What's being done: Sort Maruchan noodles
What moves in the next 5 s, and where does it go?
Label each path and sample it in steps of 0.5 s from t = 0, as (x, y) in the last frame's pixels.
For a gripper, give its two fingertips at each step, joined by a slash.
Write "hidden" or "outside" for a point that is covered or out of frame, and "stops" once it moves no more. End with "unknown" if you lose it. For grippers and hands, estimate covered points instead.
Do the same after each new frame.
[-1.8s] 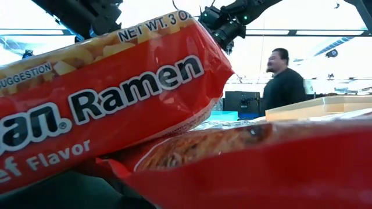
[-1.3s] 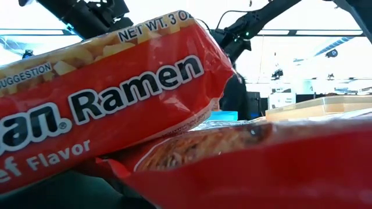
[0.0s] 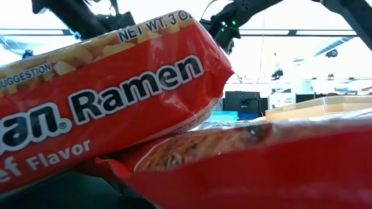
yellow ramen packet: (213, 127) (213, 127) (213, 127) (213, 127) (213, 127) (211, 127) (209, 126) (207, 125) (209, 126) (210, 126) (206, 124)
robot's left gripper: (137, 80)/(141, 79) (132, 117)/(132, 118) (148, 136)/(149, 138) (145, 144)/(146, 143) (146, 152)/(148, 147) (153, 147)/(157, 141) (166, 138)/(171, 134) (180, 133)/(184, 124) (175, 119)/(177, 110) (164, 129)/(169, 123) (163, 126)/(167, 117)
robot's right gripper: (194, 87)/(196, 89) (194, 77)/(195, 81) (239, 99)/(239, 98) (245, 105)/(247, 103) (247, 108)/(250, 105) (276, 131)/(274, 123) (256, 144)/(256, 135) (239, 141)/(240, 135) (254, 136)/(252, 131) (259, 136)/(255, 131) (253, 135)/(248, 130)

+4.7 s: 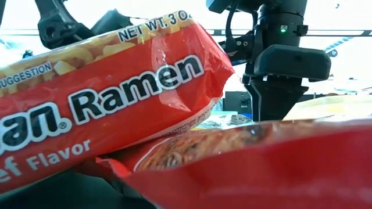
yellow ramen packet: (210, 126) (203, 123) (194, 120) (184, 119) (179, 118) (178, 118) (177, 118) (177, 118) (177, 119) (179, 121) (179, 123)
robot's left gripper: (162, 129)/(166, 122) (170, 118)/(173, 108) (161, 130)/(164, 122) (156, 119)/(156, 99) (137, 114)/(142, 98) (121, 128)/(129, 119) (126, 127)/(134, 118) (131, 124)/(137, 119) (135, 133)/(139, 127) (123, 136)/(125, 134) (131, 118)/(134, 114)
robot's right gripper: (261, 136)/(255, 131) (243, 132)/(240, 129) (217, 122)/(219, 123) (203, 115)/(207, 118) (202, 114)/(206, 117) (198, 112)/(203, 116) (194, 109)/(200, 114) (194, 109)/(200, 114) (191, 106)/(197, 112) (185, 102)/(192, 109) (179, 98)/(186, 105)

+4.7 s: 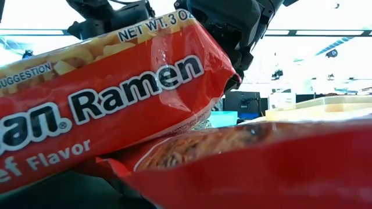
yellow ramen packet: (179, 122) (180, 123) (180, 124) (180, 124) (180, 124) (180, 124) (183, 125) (186, 124) (184, 121) (182, 117) (179, 113)
robot's left gripper: (121, 135)/(124, 134) (138, 115)/(142, 110) (137, 113)/(138, 107) (137, 111)/(136, 104) (137, 129)/(137, 125) (134, 141)/(133, 139) (133, 145)/(131, 144) (130, 148)/(126, 148) (133, 147)/(131, 147) (137, 144)/(136, 142) (141, 115)/(140, 109)
robot's right gripper: (185, 102)/(192, 109) (177, 96)/(183, 103) (198, 90)/(207, 97) (221, 121)/(234, 129) (212, 120)/(229, 138) (204, 115)/(223, 135) (202, 124)/(222, 143) (189, 123)/(207, 143) (174, 101)/(188, 122) (174, 111)/(186, 127) (175, 111)/(183, 124)

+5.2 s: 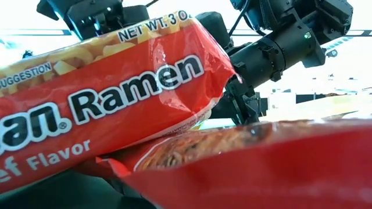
yellow ramen packet: (177, 111) (192, 93) (216, 71) (245, 64) (273, 71) (292, 69) (299, 49) (310, 64) (322, 85) (315, 98) (312, 103)
robot's left gripper: (144, 97)/(144, 88) (138, 85)/(138, 77) (134, 101)/(134, 96) (136, 105)/(136, 101) (139, 103)/(143, 99) (139, 103)/(144, 98) (140, 102)/(142, 100) (160, 89)/(156, 91) (169, 85)/(165, 90) (173, 81)/(169, 86) (172, 81)/(169, 86)
robot's right gripper: (175, 111)/(183, 124) (184, 80)/(189, 90) (214, 57)/(214, 59) (257, 77)/(253, 72) (288, 86)/(279, 80) (287, 62)/(287, 59) (288, 40)/(297, 43) (302, 56)/(315, 57) (315, 78)/(331, 79) (309, 87)/(327, 87) (279, 66)/(292, 68)

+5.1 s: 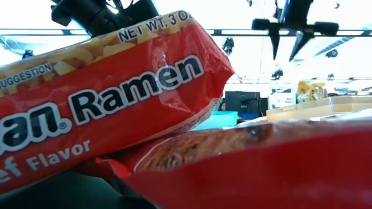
tan plastic bin: (325, 113) (325, 113) (325, 113) (325, 113) (325, 113) (325, 113) (321, 114) (316, 114) stops
robot's left gripper: (172, 81)/(169, 86) (171, 83)/(167, 88) (169, 85)/(165, 90) (166, 91)/(162, 96) (164, 92)/(161, 97) (164, 93)/(161, 98) (165, 93)/(161, 98) (165, 92)/(162, 97) (166, 92)/(163, 97) (166, 92)/(163, 97) (167, 90)/(167, 92)
robot's right gripper: (273, 59)/(286, 60) (350, 73)/(365, 69) outside/(365, 97) outside outside outside outside/(363, 106) (370, 116)/(361, 109) (349, 99)/(347, 98) (336, 77)/(336, 77) (337, 85)/(341, 84)

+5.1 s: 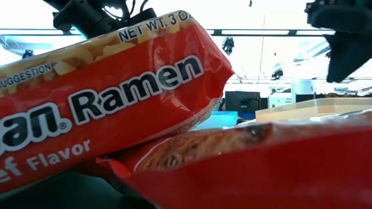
orange spicy chicken ramen packet: hidden hidden hidden hidden hidden (311, 115) (254, 117) (254, 117) (255, 117) (256, 119) (249, 121)
robot's left gripper: (168, 89)/(169, 90) (164, 94)/(164, 95) (163, 94)/(163, 95) (162, 95)/(162, 96) (162, 95)/(162, 96) (162, 95)/(162, 96) (162, 95)/(163, 96) (159, 98)/(162, 95) (155, 97)/(156, 92) stops
robot's right gripper: (329, 80)/(336, 81) (356, 36)/outside outside outside outside (254, 98)/(274, 109) (254, 76)/(256, 88) (244, 81)/(250, 92) (255, 90)/(249, 96) (252, 105)/(247, 108) (230, 118)/(239, 121)

